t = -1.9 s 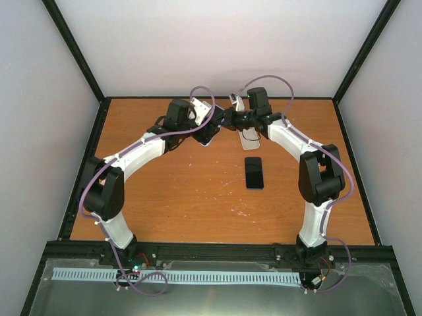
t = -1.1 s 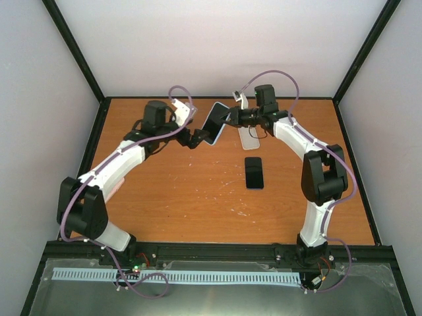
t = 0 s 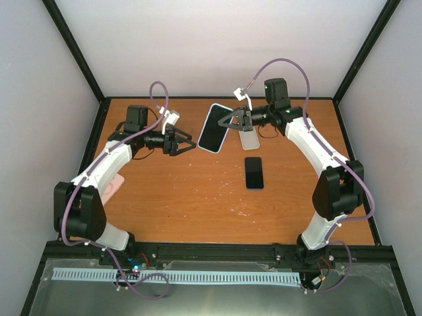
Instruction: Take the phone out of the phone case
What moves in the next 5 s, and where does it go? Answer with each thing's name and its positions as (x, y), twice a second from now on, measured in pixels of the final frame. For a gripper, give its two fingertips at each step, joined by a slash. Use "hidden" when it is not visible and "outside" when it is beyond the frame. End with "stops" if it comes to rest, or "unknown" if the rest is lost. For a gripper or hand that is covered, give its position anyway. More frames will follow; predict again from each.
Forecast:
black phone: (216, 128) (214, 129) (212, 130) (211, 130) (211, 130) (211, 130) (212, 128) (205, 137) (209, 130) stops
light blue phone case: (216, 128) (214, 129) (212, 130) (211, 130) (211, 130) (211, 130) (212, 128) (205, 137) (209, 130) stops
robot's left gripper: (191, 138)/(195, 145) (191, 139)/(195, 145) (188, 142)/(193, 149) (190, 142)/(192, 151) (190, 142)/(193, 148) (192, 142)/(193, 151) (191, 140)/(194, 146) (187, 138)/(192, 141) (185, 140)/(188, 151) (187, 140)/(187, 150) (189, 139)/(189, 146)
robot's right gripper: (219, 123)/(219, 122) (217, 124)/(217, 123) (216, 124)/(216, 123) (215, 124)/(215, 123) (214, 126)/(214, 125) (214, 125)/(214, 125) (214, 124)/(215, 123) (210, 129)/(210, 128) (214, 124)/(214, 124) stops

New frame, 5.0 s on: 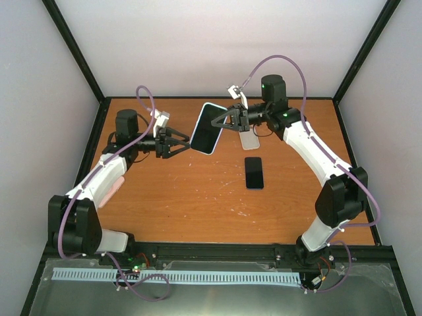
black phone: (208, 128) (207, 134) (205, 136) (202, 138) (197, 130) (193, 125) (191, 125) (190, 126) (189, 127) (188, 128) (192, 124)
light blue phone case: (208, 128) (207, 134) (205, 136) (202, 137) (197, 131) (192, 127) (191, 128) stops
robot's left gripper: (189, 139)/(190, 146) (195, 139)/(194, 146) (204, 143)/(203, 148) (203, 146)/(203, 147) (195, 136)/(195, 136) (192, 132)/(192, 131) (191, 132)/(191, 130) stops
robot's right gripper: (211, 124)/(211, 123) (210, 128)/(209, 127) (208, 135)/(208, 134) (205, 134)/(204, 134) (212, 115)/(213, 112) (210, 117)/(217, 105) (191, 138)/(196, 123) (191, 139)/(195, 125) (192, 134)/(194, 125) (192, 129)/(192, 128) (193, 122)/(193, 121)

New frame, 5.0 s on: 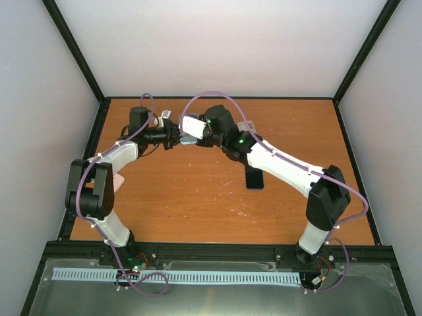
black phone: (191, 125) (198, 108) hidden hidden hidden (221, 126) (212, 126) (202, 126) (193, 126) (197, 137) (204, 160)
light blue phone case: (190, 129) (185, 128) (198, 133) (209, 137) stops
robot's left gripper: (190, 133)/(190, 131) (188, 133)/(189, 132) (208, 138)/(209, 137) (207, 143)/(212, 139) (195, 145)/(209, 134) (178, 129)/(190, 117) (184, 132)/(187, 120) (189, 131)/(190, 122) (190, 128)/(190, 126) (189, 135)/(190, 133) (199, 161)/(200, 160)
robot's right gripper: (193, 124)/(193, 122) (205, 107)/(205, 105) (231, 99)/(232, 98) (234, 100)/(235, 99) (233, 101)/(233, 100) (223, 128)/(223, 127) (209, 133)/(209, 132) (198, 138)/(198, 137) (195, 138)/(195, 137) (206, 155)/(206, 139) (231, 161)/(237, 137)

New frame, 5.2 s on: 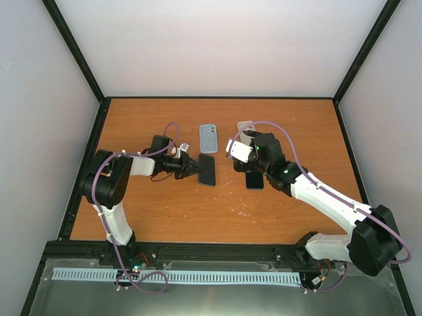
phone in pink case: hidden hidden (106, 190) hidden (106, 190) (106, 190) (106, 190) (107, 190) (108, 188) (120, 170) (151, 146)
robot's left gripper: (203, 170)/(204, 169) (207, 170)/(207, 169) (203, 172)/(210, 165) (192, 169)/(206, 159) (151, 139)/(168, 135) (118, 158)/(138, 162) (105, 177)/(124, 187) (96, 186)/(114, 196) (98, 185)/(112, 193) (112, 170)/(126, 178) (157, 131)/(165, 144)
robot's right gripper: (235, 156)/(245, 131) (235, 155)/(246, 131) (235, 155)/(246, 131) (232, 153)/(244, 129) (228, 149)/(241, 125) (219, 154)/(230, 129) (217, 153)/(226, 129) (216, 154)/(225, 130) (216, 153)/(224, 129) (212, 151)/(220, 126) (215, 144)/(217, 121)

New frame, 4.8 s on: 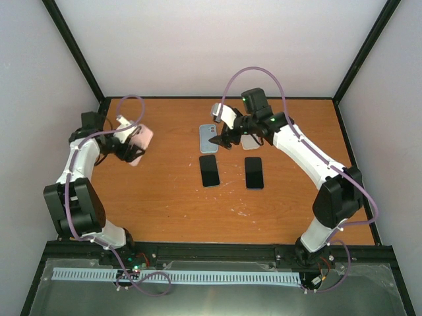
phone in pink case: (138, 145) (171, 148) (185, 158) (189, 161) (191, 157) (201, 147) (208, 147) (209, 145) (209, 135) (207, 116) (206, 115)
robot's left gripper: (132, 141)/(144, 152) (173, 140)/(175, 155) (189, 151)/(186, 167) (192, 155)/(188, 170) (184, 140)/(185, 161) (168, 124)/(176, 147) (191, 141)/(193, 153) (201, 150)/(201, 153) (201, 138)/(202, 140) (203, 125)/(203, 126) (204, 125)/(204, 127)
robot's right gripper: (210, 141)/(217, 119) (211, 144)/(207, 121) (204, 153)/(195, 140) (199, 156)/(195, 152) (202, 158)/(200, 156) (213, 140)/(213, 138) (218, 141)/(217, 139) (217, 138)/(217, 136) (227, 122)/(229, 108) (227, 105)/(228, 100) (224, 103)/(225, 100)

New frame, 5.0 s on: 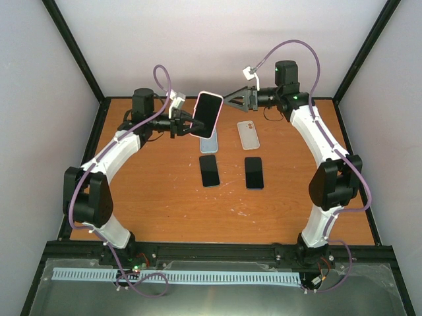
phone in pink case: (206, 115) (206, 118) (209, 120) (210, 121) (210, 123) (210, 124) (210, 125) (209, 128) (209, 126) (210, 122) (212, 124)
robot's left gripper: (204, 124)/(204, 126) (203, 128)/(203, 129) (206, 130)/(206, 131) (207, 131)/(207, 132) (193, 131)/(194, 137) (192, 138)/(193, 144) (194, 138)/(194, 143) (190, 136)/(191, 138) (183, 134)/(185, 140) (195, 139)/(195, 146) (194, 139)/(195, 144)
robot's right gripper: (224, 102)/(225, 99) (224, 105)/(225, 101) (216, 107)/(216, 105) (214, 110)/(214, 109) stops

